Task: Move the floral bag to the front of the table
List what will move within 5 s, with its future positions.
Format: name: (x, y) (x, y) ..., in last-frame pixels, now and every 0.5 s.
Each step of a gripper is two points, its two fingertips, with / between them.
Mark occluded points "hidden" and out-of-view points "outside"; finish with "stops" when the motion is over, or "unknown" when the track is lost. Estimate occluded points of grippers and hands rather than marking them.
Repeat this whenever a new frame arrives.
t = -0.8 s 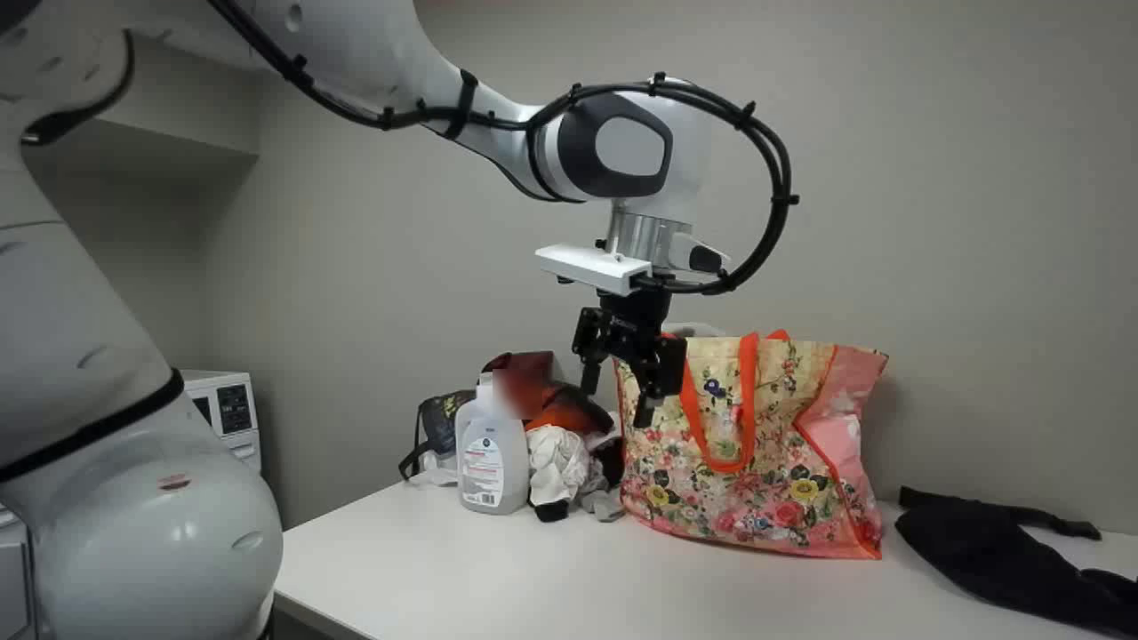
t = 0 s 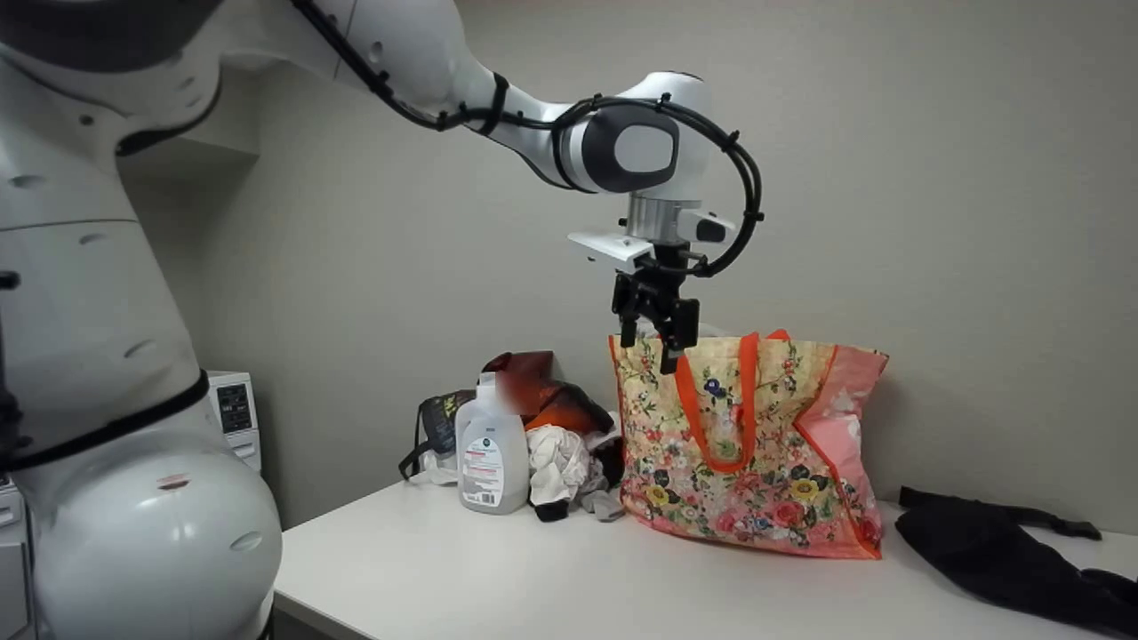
floral tote bag: (750, 446) (750, 446) (750, 446) (750, 446) (752, 446) (754, 446) (756, 446) (757, 446) (762, 452) (768, 458) (781, 468)
gripper: (668, 372)/(630, 347) (709, 360)/(676, 340) (734, 354)/(705, 335) (744, 357)/(715, 339) (753, 388)/(725, 372) (756, 399)/(726, 390) (770, 393)/(740, 390) (781, 406)/(760, 403) (775, 407)/(773, 406) (806, 401)/(805, 401) (876, 408)/(875, 408)

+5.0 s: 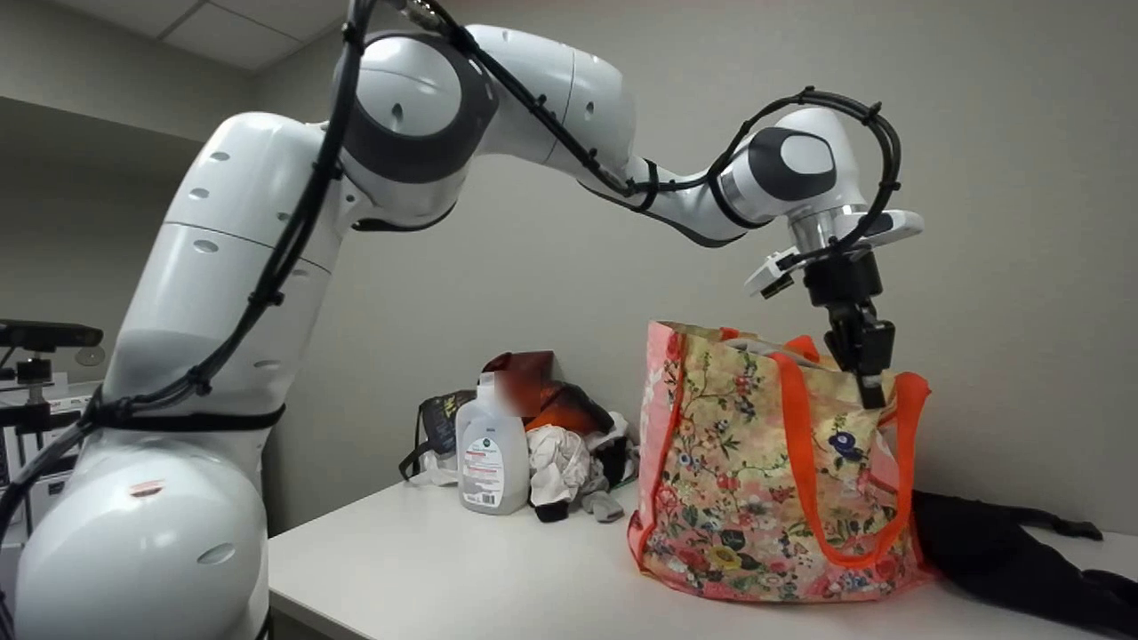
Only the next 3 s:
floral tote bag: (781, 468) (827, 491) (877, 510) (896, 516) (880, 513) stops
gripper: (876, 408)/(875, 408) (960, 432)/(960, 432) (1095, 469)/(1094, 468) (1134, 479)/(1133, 477) (949, 401)/(927, 382) (844, 289)/(810, 273) (764, 228)/(734, 222)

